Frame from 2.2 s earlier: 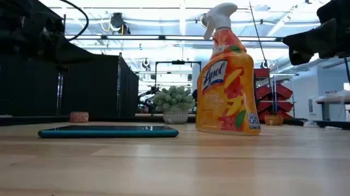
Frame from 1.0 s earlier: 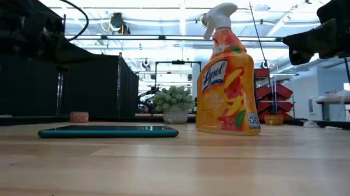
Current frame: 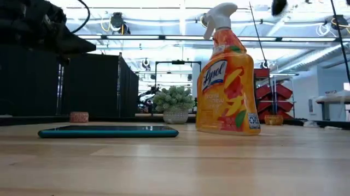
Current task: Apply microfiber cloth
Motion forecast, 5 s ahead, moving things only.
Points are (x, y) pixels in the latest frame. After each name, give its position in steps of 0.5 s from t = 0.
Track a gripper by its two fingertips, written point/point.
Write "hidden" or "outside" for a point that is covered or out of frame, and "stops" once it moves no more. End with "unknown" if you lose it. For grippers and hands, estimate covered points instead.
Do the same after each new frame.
teal-edged tablet: (109, 131) (109, 131) (109, 131) (109, 131) (109, 131) (109, 131) (112, 131) (126, 131) (135, 131) (144, 124) (143, 108)
orange Lysol spray bottle: (227, 76) (227, 76) (227, 76) (224, 77) (217, 81) stops
left gripper: (96, 46)/(95, 49) (94, 54)/(92, 56) (95, 52)/(94, 54) (93, 58)/(91, 60) (87, 71)/(84, 73) (54, 97)/(50, 98) (50, 123)/(45, 123) (71, 130)/(64, 131) (80, 129)/(74, 131) (92, 128)/(86, 130) (102, 124)/(96, 125)
right gripper: outside outside (229, 18)/(235, 19) (232, 53)/(236, 56) (236, 74)/(240, 76) (217, 90)/(224, 95) (193, 119)/(206, 129) (175, 120)/(188, 131) (177, 120)/(190, 131) (174, 113)/(186, 128) (157, 85)/(165, 103)

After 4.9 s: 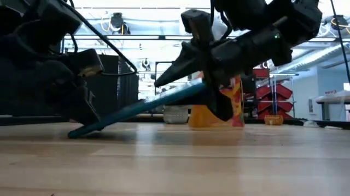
teal-edged tablet: (141, 107) (151, 111) (215, 58) (297, 70) (290, 81) (261, 74) (265, 80) (266, 77) (271, 70) (280, 66) (277, 64)
orange Lysol spray bottle: (217, 81) (217, 81) (217, 81) (217, 81) (217, 81) (214, 79) (206, 77) (206, 72) (192, 67) (175, 64) (173, 63)
left gripper: (103, 127)/(96, 128) (101, 111)/(95, 113) (106, 67)/(103, 70) (120, 56)/(118, 59) (150, 70)/(147, 74) (178, 82)/(176, 85) (187, 80)/(184, 81) (183, 72)/(185, 68) (170, 76)/(171, 74) (154, 64)/(151, 66) (138, 26)/(135, 27)
right gripper: (155, 85)/(163, 105) (164, 87)/(174, 95) (222, 33)/(230, 38) (291, 42)/(298, 45) (285, 58)/(290, 59) (258, 56)/(264, 57) (256, 61)/(263, 62) (255, 58)/(261, 59) (265, 46)/(272, 47) (278, 38)/(285, 39) (275, 40)/(281, 40)

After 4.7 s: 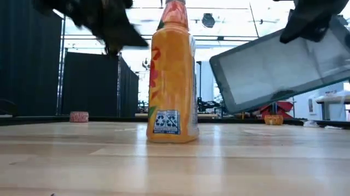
teal-edged tablet: (283, 66) (274, 63) (264, 58) (260, 55) (260, 55) (258, 52) (257, 50) (256, 48) (225, 41) (214, 35) (209, 28)
left gripper: (149, 45)/(145, 46) (131, 13)/(128, 14) (141, 6)/(138, 7) (157, 17)/(155, 19) (164, 16)/(162, 19) (165, 14)/(163, 17) (167, 15)/(164, 18) (173, 12)/(168, 16) (177, 6)/(174, 12) (178, 3)/(175, 10) (177, 2)/(174, 9)
right gripper: (281, 41)/(287, 41) (271, 40)/(277, 40) (263, 37)/(269, 37) (259, 35)/(266, 35) (259, 35)/(266, 35) (258, 33)/(264, 33) (256, 31)/(263, 31) (255, 30)/(262, 30) (227, 25)/(233, 25) (214, 20)/(221, 20) (207, 15)/(214, 16)

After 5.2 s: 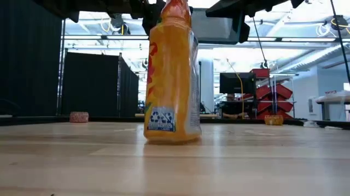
teal-edged tablet: (208, 26) (208, 28) (214, 32) (215, 36) (216, 38) (217, 40) (220, 44) (245, 54) (277, 43) (254, 91) (236, 104)
orange Lysol spray bottle: (173, 60) (175, 64) (156, 41) (167, 53) (166, 56) (166, 61) (163, 64) stops
left gripper: (177, 2)/(175, 8) (182, 3)/(191, 11) (180, 0)/(186, 0) (180, 0)/(179, 8) (176, 0)/(173, 9) (171, 0)/(167, 8) (163, 0)/(159, 7) (127, 13)/(124, 16) (114, 16)/(112, 19) (112, 3)/(120, 31) (118, 21)/(133, 64)
right gripper: (206, 14)/(212, 14) (206, 15)/(213, 15) (219, 17)/(225, 18) (219, 22)/(225, 22) (220, 24)/(226, 24) (220, 25)/(226, 25) (223, 29)/(229, 29) (245, 35)/(251, 35) (284, 8)/(291, 11) (268, 50)/(274, 51) (248, 66)/(254, 66)

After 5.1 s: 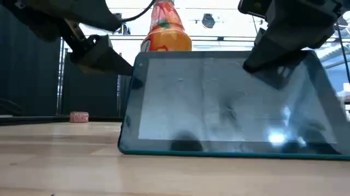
teal-edged tablet: (234, 105) (219, 98) (216, 97) (214, 99) (214, 99) (214, 100) (213, 100) stops
orange Lysol spray bottle: (166, 65) (173, 69) (174, 71) stops
green microfiber cloth: hidden hidden hidden hidden hidden hidden (261, 111) (210, 96) (265, 98) (248, 101) (207, 82)
left gripper: (119, 26)/(136, 72) (147, 62)/(141, 68) (150, 63)/(144, 67) (149, 64)/(143, 68) (149, 64)/(143, 68) (150, 64)/(144, 68) (155, 66)/(149, 70) stops
right gripper: (244, 68)/(251, 66) (234, 64)/(240, 62) (229, 65)/(235, 62) (312, 5)/(302, 41) outside outside outside (188, 82)/(194, 86) (244, 88)/(250, 92) (231, 94)/(237, 97) (184, 67)/(191, 72)

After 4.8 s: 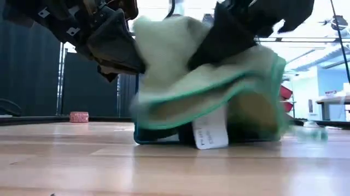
teal-edged tablet: (211, 100) (212, 100) (212, 100) (212, 100) (211, 100) (212, 101) (211, 100) (212, 101) (215, 100) (214, 98) (224, 83)
green microfiber cloth: (209, 82) (203, 83) (147, 94) (194, 95) (298, 106) (266, 64) (242, 93) (229, 52) (304, 74) (341, 116) (346, 132)
left gripper: (158, 68)/(152, 71) (156, 67)/(150, 71) (157, 68)/(151, 71) (159, 68)/(153, 71) (158, 68)/(152, 71) (156, 68)/(150, 71) (160, 69)/(154, 73) (157, 68)/(151, 71) (153, 64)/(147, 68) (151, 61)/(145, 65) (153, 45)/(146, 49)
right gripper: (188, 66)/(194, 72) (180, 68)/(186, 73) (130, 95)/(138, 98) (172, 108)/(178, 109) (287, 114)/(293, 114) (240, 45)/(247, 49) (241, 95)/(247, 95) (237, 37)/(243, 39) (311, 54)/(318, 58) outside (261, 19)/(268, 21)

